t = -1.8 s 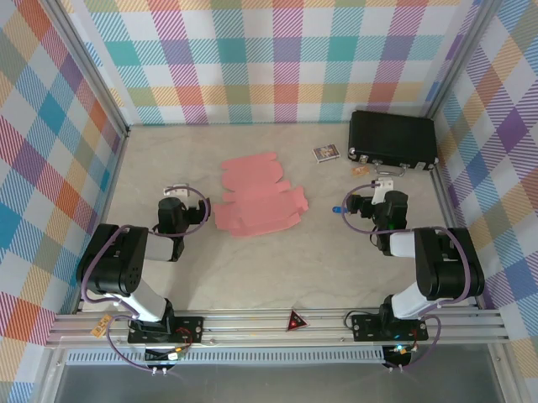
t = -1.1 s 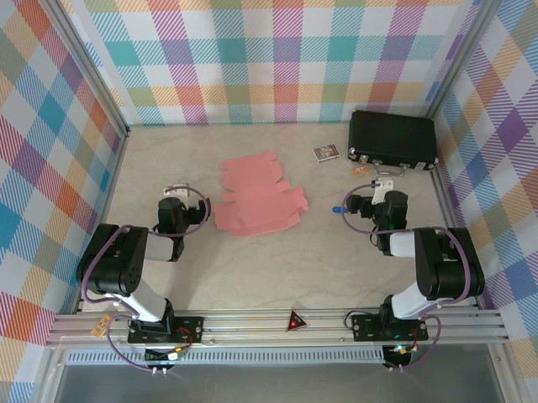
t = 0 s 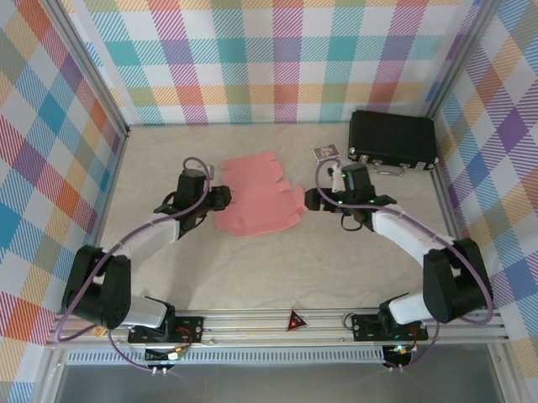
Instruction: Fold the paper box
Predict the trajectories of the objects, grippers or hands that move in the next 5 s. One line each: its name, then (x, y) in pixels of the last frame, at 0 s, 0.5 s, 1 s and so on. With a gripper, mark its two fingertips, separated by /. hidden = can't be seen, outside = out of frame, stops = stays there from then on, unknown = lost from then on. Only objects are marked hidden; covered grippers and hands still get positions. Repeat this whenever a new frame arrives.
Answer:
pink paper box: (258, 196) (258, 196) (256, 198) (250, 209) (249, 215) (247, 213) (252, 218) stops
robot's left gripper: (217, 194)/(226, 192) (245, 181)/(245, 181) (250, 189)/(250, 189) (243, 217)/(243, 217) (237, 202)/(241, 201) (230, 215)/(230, 215) (244, 227)/(244, 227) (234, 204)/(244, 201) (219, 176)/(231, 174) (221, 178)/(233, 176) (224, 183)/(235, 181)
robot's right gripper: (308, 198)/(329, 198) (274, 211)/(274, 210) (274, 220)/(275, 220) (274, 202)/(275, 202) (275, 201)/(276, 201) (274, 212)/(274, 212) (267, 195)/(268, 195) (267, 197)/(268, 197) (268, 210)/(269, 210) stops

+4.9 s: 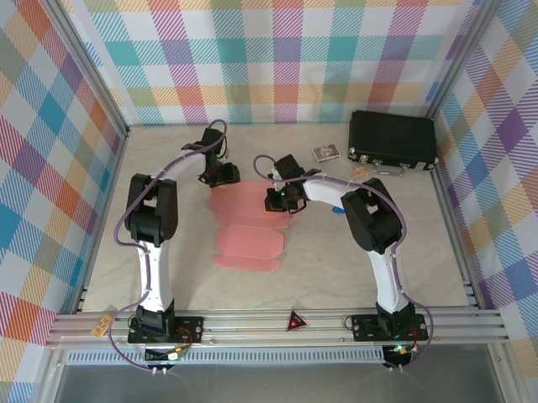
robot's left gripper: (222, 183)/(234, 181) (229, 183)/(238, 181) (238, 185)/(247, 184) (237, 185)/(246, 184) (237, 194)/(237, 194) (247, 218)/(247, 218) (249, 217)/(249, 217) (249, 217)/(250, 217) (250, 216)/(251, 216) (251, 216)/(251, 216) (241, 205)/(251, 202)
robot's right gripper: (267, 209)/(267, 209) (266, 209)/(267, 209) (265, 210)/(265, 210) (264, 209)/(265, 209) (273, 193)/(277, 193) (283, 179)/(292, 180) (284, 184)/(293, 186) (279, 185)/(286, 186) (267, 182)/(275, 183) (269, 184)/(277, 186) (267, 195)/(274, 195)

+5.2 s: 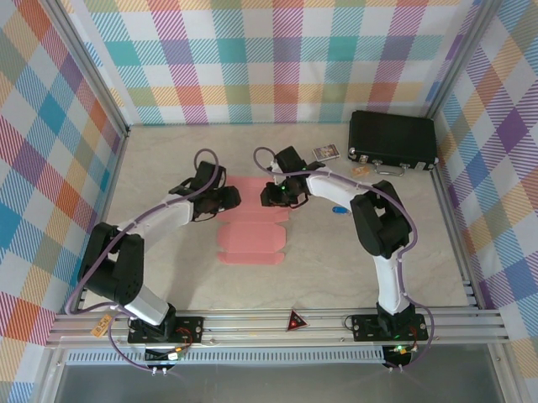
robot's left gripper: (223, 202)/(235, 198) (211, 215)/(224, 211) (217, 218)/(228, 214) (221, 215)/(229, 212) (231, 211)/(239, 209) (230, 206)/(239, 205) (245, 212)/(245, 212) (253, 220)/(253, 220) stops
robot's right gripper: (264, 203)/(269, 203) (263, 213)/(268, 213) (264, 215)/(268, 216) (264, 215)/(268, 216) (264, 215)/(268, 216) (266, 214)/(270, 214) (276, 204)/(283, 204) (284, 213)/(294, 214) (283, 216)/(293, 217) (276, 213)/(283, 214) (269, 209)/(274, 210)

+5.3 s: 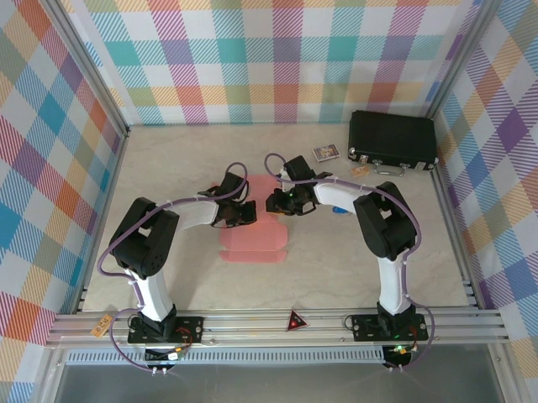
robot's left gripper: (253, 219)/(253, 219) (252, 214)/(255, 214) (248, 218)/(249, 218) (236, 231)/(236, 231) (225, 224)/(225, 224) (233, 217)/(233, 217) (243, 221)/(243, 221) stops
robot's right gripper: (267, 211)/(273, 212) (270, 194)/(276, 195) (263, 184)/(265, 184) (266, 197)/(268, 197) (274, 210)/(278, 211) (272, 186)/(281, 186) (284, 184)/(295, 181) (283, 191)/(293, 188) (279, 194)/(288, 191) (281, 195)/(286, 193) (284, 191)/(285, 191)

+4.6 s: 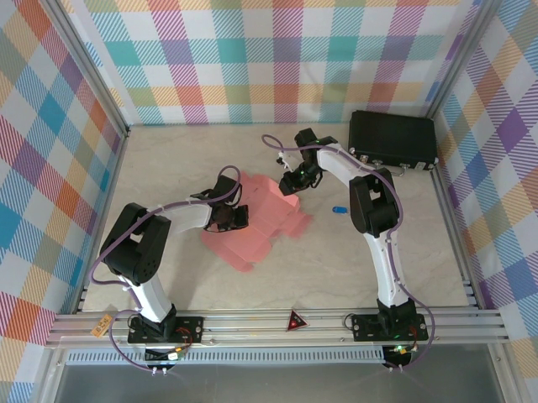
pink paper box: (255, 217) (260, 210) (263, 206) (263, 205) (261, 205) (265, 199) (268, 195) (268, 195) (267, 195) stops
robot's left gripper: (244, 224)/(245, 224) (248, 220)/(248, 220) (254, 213)/(256, 212) (239, 220)/(244, 219) (239, 227)/(239, 227) (247, 219)/(248, 219) (252, 215)/(253, 215) (253, 213)/(253, 213) (253, 214)/(253, 213) (242, 210)/(250, 206) (192, 190)/(203, 184)
robot's right gripper: (282, 195)/(287, 193) (285, 189)/(286, 188) (285, 178)/(286, 178) (280, 174)/(281, 173) (276, 174)/(276, 174) (274, 170)/(274, 169) (272, 170)/(273, 170) stops

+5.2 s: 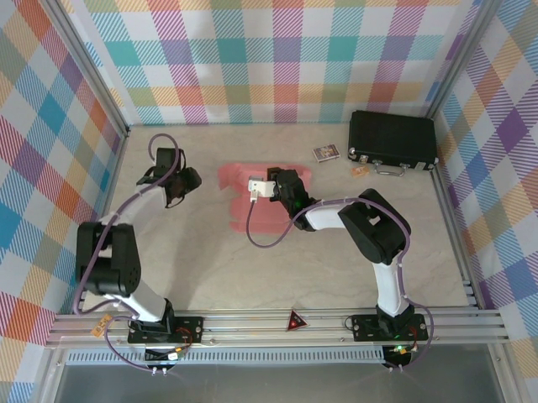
robot's left gripper: (186, 185)/(194, 179) (203, 180)/(210, 176) (215, 183)/(223, 180) (221, 187)/(227, 183) (221, 186)/(227, 183) (207, 169)/(209, 168) (217, 162)/(219, 160) (226, 179)/(228, 178) (228, 179)/(231, 177) (233, 180)/(234, 179) (233, 183)/(236, 181)

